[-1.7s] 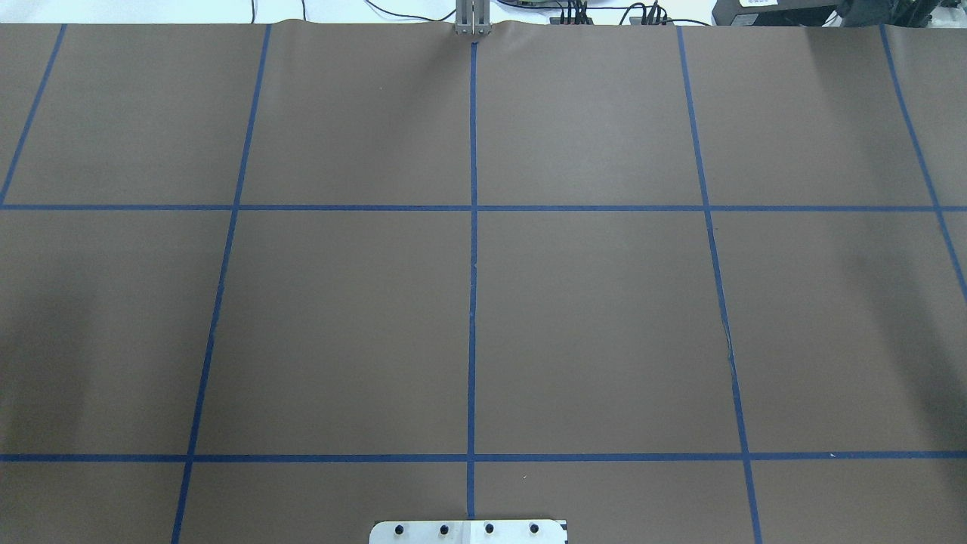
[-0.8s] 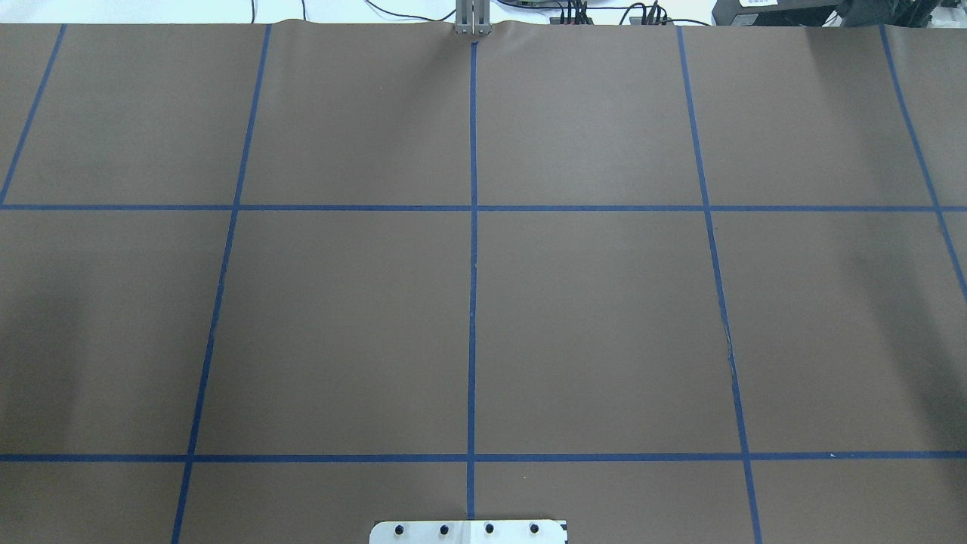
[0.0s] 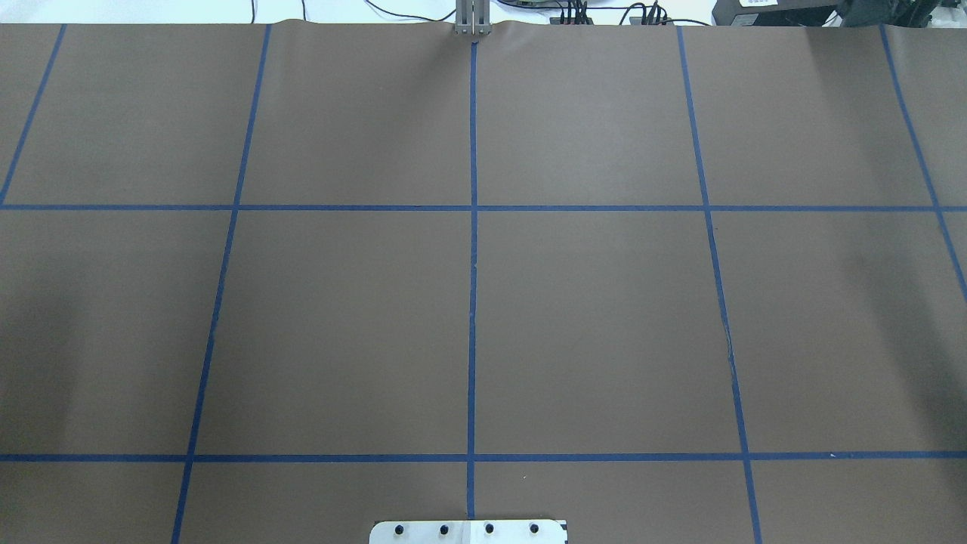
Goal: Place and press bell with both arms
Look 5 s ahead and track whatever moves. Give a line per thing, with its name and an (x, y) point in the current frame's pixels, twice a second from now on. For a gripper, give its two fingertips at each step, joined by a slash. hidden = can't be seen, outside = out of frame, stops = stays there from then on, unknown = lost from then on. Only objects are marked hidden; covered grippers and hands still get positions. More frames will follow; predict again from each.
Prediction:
light blue bell: hidden hidden hidden hidden hidden hidden (24, 258) (138, 223) (278, 202) (407, 206) (447, 219)
robot's left gripper: outside outside outside outside outside outside outside/(25, 276) (154, 200)/(197, 204) (312, 191)/(352, 191) (393, 203)/(430, 201) (433, 217)/(470, 213)

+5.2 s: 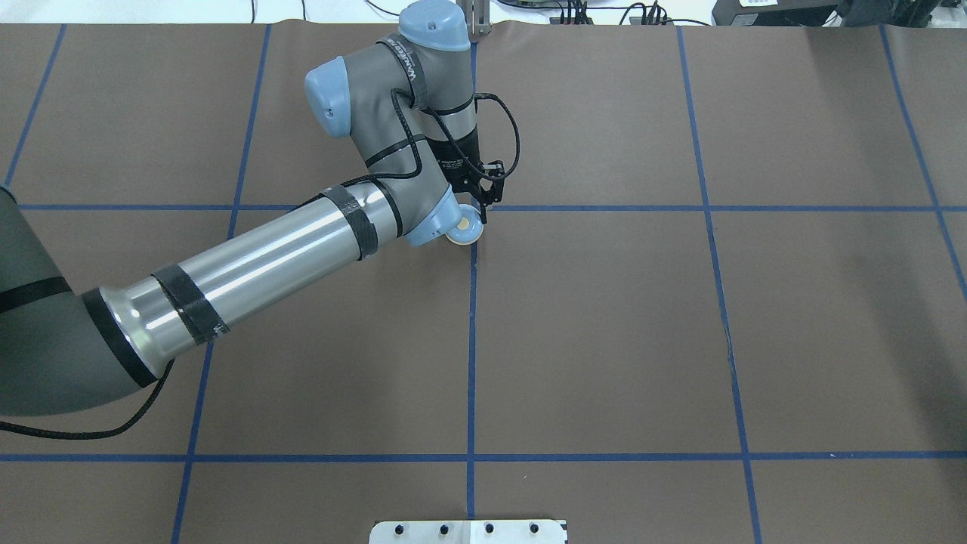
robot's left gripper: (444, 223)/(481, 219) (447, 225)/(491, 221) (443, 202)/(496, 196) (379, 140)/(436, 134) (209, 121)/(265, 123) (16, 120)/(71, 136) outside outside outside stops
robot's right gripper: outside outside outside outside (929, 187)/outside (813, 184)/(863, 177) (696, 167)/(752, 162) (592, 187)/(651, 180) (473, 200)/(530, 197) (456, 207)/(482, 205) (465, 205)/(465, 205)

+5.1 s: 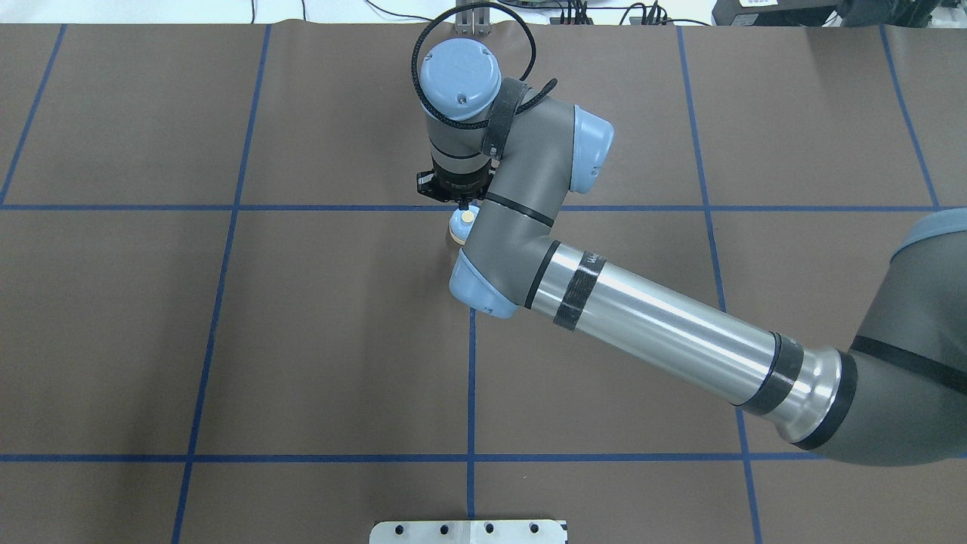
robot's right gripper: (464, 205)/(464, 205) (465, 207)/(465, 207) (468, 215)/(468, 215) (468, 222)/(468, 222) (462, 213)/(462, 213) (469, 190)/(470, 190) (578, 147)/(626, 147) (785, 107)/(843, 98) outside outside outside

